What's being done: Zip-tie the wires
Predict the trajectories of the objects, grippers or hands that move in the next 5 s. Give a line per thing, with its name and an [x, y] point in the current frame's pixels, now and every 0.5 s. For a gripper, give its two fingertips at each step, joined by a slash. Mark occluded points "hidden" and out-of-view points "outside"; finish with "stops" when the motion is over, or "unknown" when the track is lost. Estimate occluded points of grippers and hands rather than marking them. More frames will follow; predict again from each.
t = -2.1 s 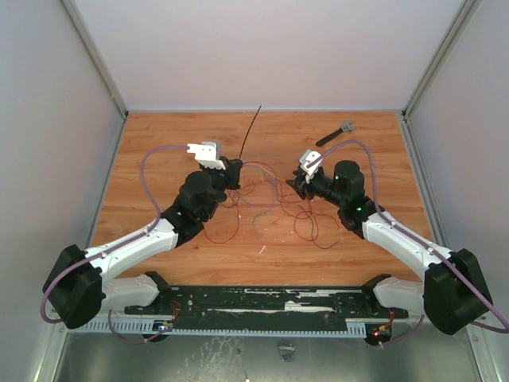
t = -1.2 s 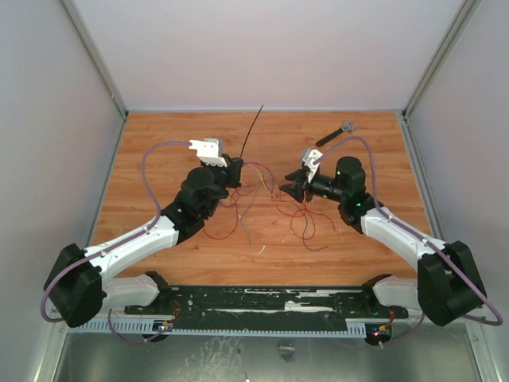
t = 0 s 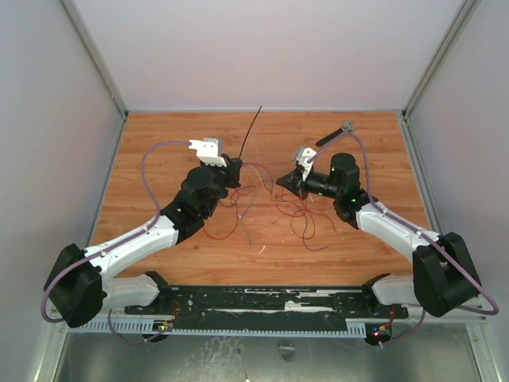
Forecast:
right gripper: [278, 180]/[276, 183] [296, 175]/[295, 177] [317, 166]/[316, 170] [326, 166]/[325, 169] [324, 168]/[319, 173] [316, 168]/[308, 176] [300, 180]/[294, 187] [283, 200]/[279, 206] [280, 194]/[277, 200] [278, 188]/[275, 194] [273, 192]/[271, 198]

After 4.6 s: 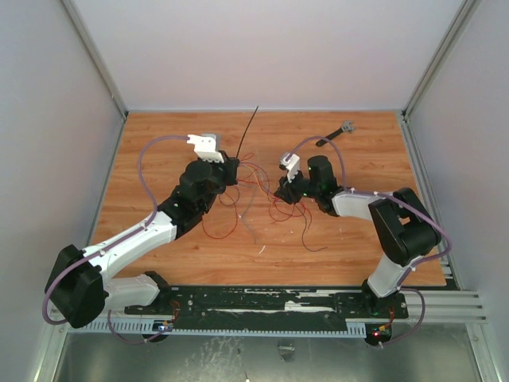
bundle of coloured wires: [262, 197] [262, 197] [262, 197] [261, 197] [263, 197] [266, 196] [272, 193] [276, 191] [278, 191] [276, 193] [274, 194]
black zip tie: [246, 133] [247, 133] [247, 133] [248, 133] [245, 132] [240, 131] [236, 130] [234, 130] stops
left gripper: [238, 161]/[238, 166] [239, 161]/[239, 166] [239, 161]/[239, 166] [240, 161]/[240, 166] [238, 160]/[238, 165] [234, 159]/[234, 164] [231, 158]/[231, 163] stops
right gripper: [278, 189]/[274, 194] [272, 193]/[270, 200] [270, 194]/[266, 201] [267, 194]/[265, 198] [280, 191]/[279, 194] [301, 175]/[300, 178] [321, 166]/[320, 169] [336, 165]/[335, 167] [344, 165]/[343, 168] [337, 169]/[334, 172] [320, 171]/[314, 177]

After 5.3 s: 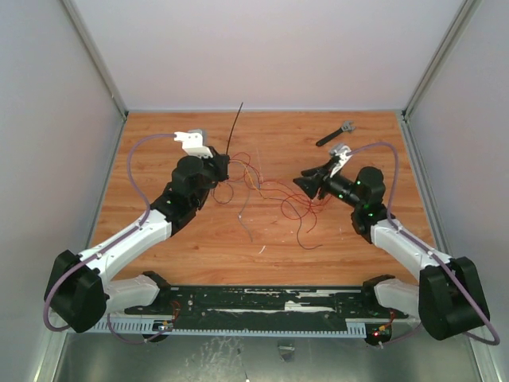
black zip tie: [233, 130] [238, 132] [242, 135] [244, 136] [244, 136] [245, 137] [245, 136] [246, 136] [246, 138] [242, 155] [235, 176]
left gripper: [228, 158]/[228, 162] [233, 159]/[232, 164] [238, 161]/[236, 165] [239, 162]/[237, 166] [239, 162]/[238, 166] [240, 162]/[239, 166] [240, 162]/[239, 166] [240, 162]/[239, 166] [240, 162]/[239, 166] [243, 162]/[242, 166] [246, 159]/[244, 166]
right gripper: [301, 172]/[293, 181] [281, 181]/[273, 189] [261, 191]/[253, 197] [265, 175]/[255, 190] [260, 157]/[249, 182] [249, 156]/[244, 181] [246, 158]/[242, 176] [243, 160]/[241, 170] [241, 163]/[240, 167] stops

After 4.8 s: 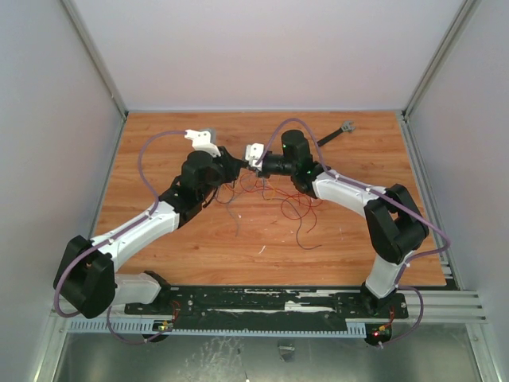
left gripper: [245, 162]/[243, 166] [247, 154]/[246, 166] [247, 150]/[246, 166] [225, 156]/[221, 169] [234, 163]/[231, 169] stops

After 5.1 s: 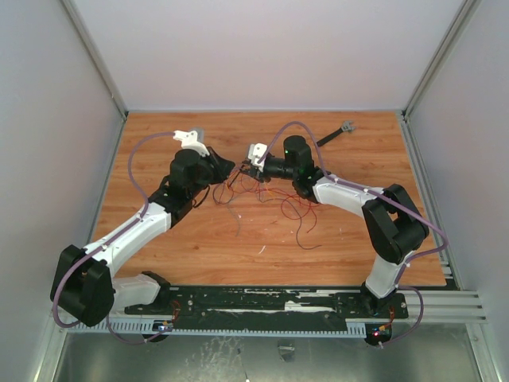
black zip tie: [234, 177] [233, 177] [232, 177] [232, 177] [233, 179] [233, 181] [234, 183] [237, 178] [241, 170] stops
left gripper: [235, 163]/[234, 166] [235, 165]/[233, 168] [225, 162]/[223, 165] [207, 161]/[205, 165] [195, 164]/[193, 169] [191, 167]/[189, 175] [187, 170]/[184, 180] [179, 154]/[189, 168] [173, 128]/[202, 146] [202, 124]/[230, 149] [222, 123]/[249, 153]

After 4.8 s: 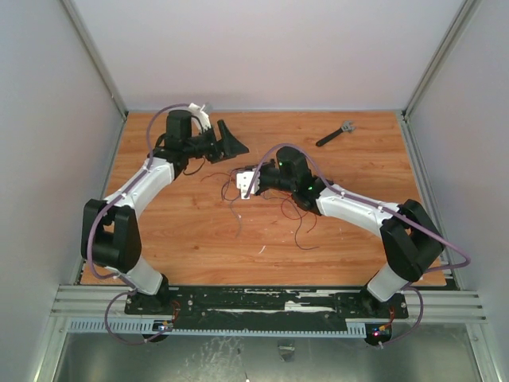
black zip tie: [243, 168] [243, 169] [244, 170] [245, 170] [246, 171] [247, 171] [247, 171] [248, 171] [256, 166] [254, 171] [251, 175]
left gripper: [221, 121]/[248, 151] [225, 125]/[251, 156] [229, 130]/[254, 161] [232, 134]/[256, 166] [232, 135]/[256, 166] [232, 136]/[255, 166] [231, 136]/[255, 166] [232, 137]/[256, 168] [240, 153]/[255, 170] [248, 164]/[254, 172] [251, 168]/[252, 172]

